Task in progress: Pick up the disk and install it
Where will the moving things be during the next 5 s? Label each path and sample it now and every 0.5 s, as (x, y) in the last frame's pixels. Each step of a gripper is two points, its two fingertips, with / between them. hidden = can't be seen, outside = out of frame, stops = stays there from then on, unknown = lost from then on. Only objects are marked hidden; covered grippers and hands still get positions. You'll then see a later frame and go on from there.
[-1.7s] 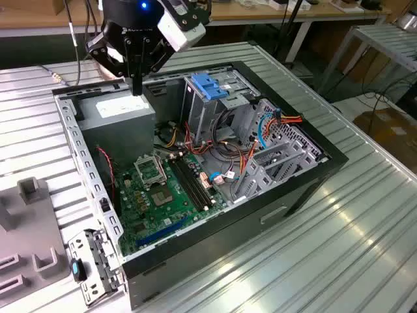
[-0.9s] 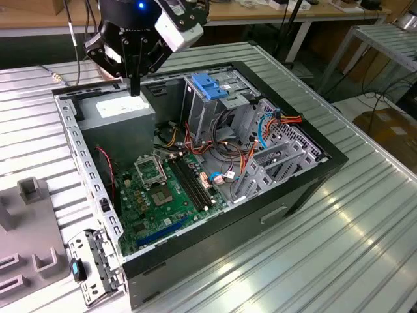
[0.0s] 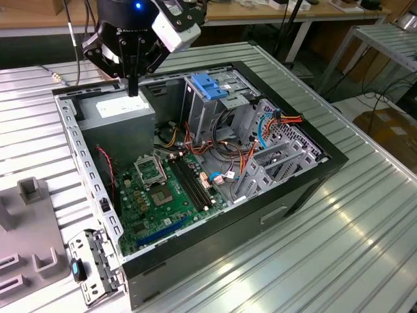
gripper: (136, 95)/(134, 95) (135, 95)/(133, 96) (135, 95)/(132, 96) (134, 96)/(131, 96) (133, 96)/(130, 96) (132, 96)/(130, 96) (132, 96)/(129, 96) (131, 96)/(128, 97) stops

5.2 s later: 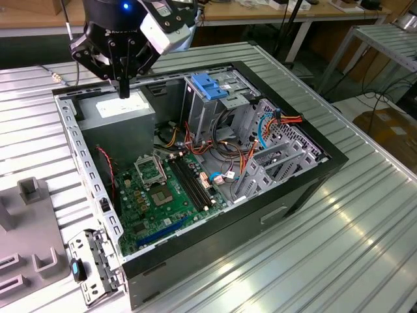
gripper: (128, 97)/(125, 97) (127, 97)/(124, 98) (123, 98)/(120, 98) (120, 99)/(117, 99) (116, 99)/(113, 100) (113, 100)/(110, 100) (110, 101)/(107, 101) (107, 101)/(104, 102) (106, 102)/(103, 102) (103, 102)/(100, 102) (101, 103)/(98, 103)

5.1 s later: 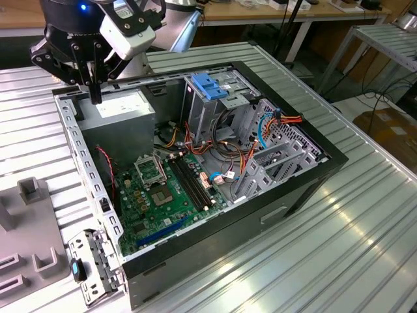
gripper: (101, 103)/(98, 103) (98, 103)/(95, 104) (95, 104)/(92, 104) (93, 104)/(90, 105) (91, 105)/(88, 105) (88, 105)/(85, 106) (86, 106)/(83, 106) (83, 106)/(80, 107) (81, 107)/(78, 107) (79, 107)/(76, 108) (77, 108)/(74, 108)

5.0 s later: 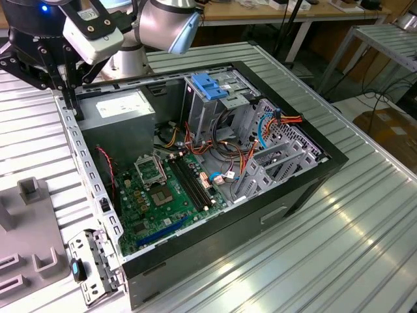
gripper: (77, 108)/(74, 108) (75, 108)/(72, 109) (73, 109)/(70, 109) (71, 109)/(67, 110) (68, 110)/(64, 111) (65, 110)/(62, 111) (62, 111)/(58, 112) (59, 112)/(55, 112) (56, 112)/(52, 113) (52, 113)/(49, 114) (50, 114)/(46, 115)

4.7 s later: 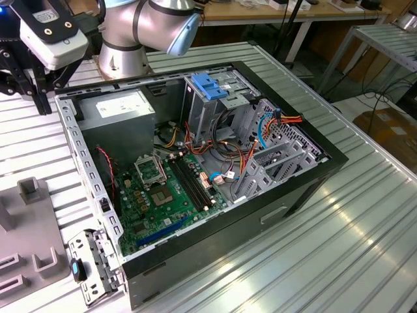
gripper: (51, 113)/(48, 114) (48, 114)/(45, 115) (46, 115)/(42, 115) (43, 115)/(39, 116) (40, 116)/(36, 117) (38, 117)/(34, 117) (35, 117)/(31, 118) (31, 118)/(27, 119) (28, 119)/(24, 120) (25, 119)/(21, 120) (22, 120)/(18, 121)

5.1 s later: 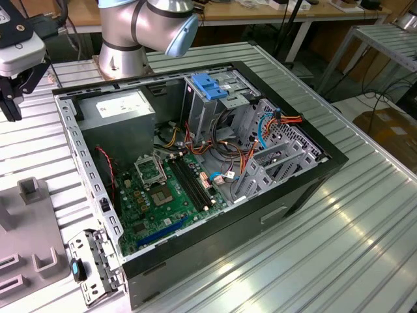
gripper: (22, 120)/(18, 121) (19, 121)/(15, 122) (16, 122)/(12, 122) (11, 123)/(7, 123) (3, 124)/outside outside outside outside outside outside outside

